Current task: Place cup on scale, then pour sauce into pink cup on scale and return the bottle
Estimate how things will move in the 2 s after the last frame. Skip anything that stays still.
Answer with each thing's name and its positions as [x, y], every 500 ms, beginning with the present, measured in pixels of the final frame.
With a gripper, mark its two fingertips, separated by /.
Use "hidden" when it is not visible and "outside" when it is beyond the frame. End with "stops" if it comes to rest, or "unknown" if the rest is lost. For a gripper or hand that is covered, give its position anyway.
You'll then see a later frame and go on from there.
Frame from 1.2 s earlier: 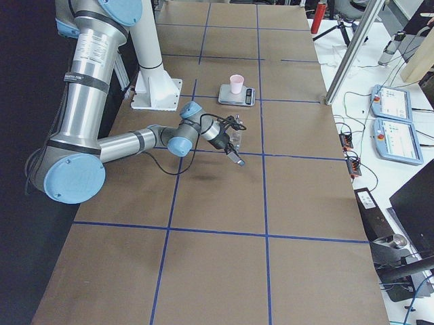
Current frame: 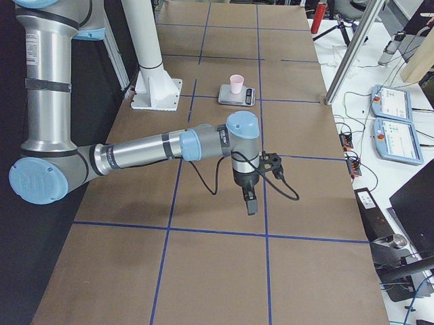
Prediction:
robot's right gripper: [249, 188]/[255, 209] [234, 204]/[236, 227] [233, 195]/[235, 218] stops

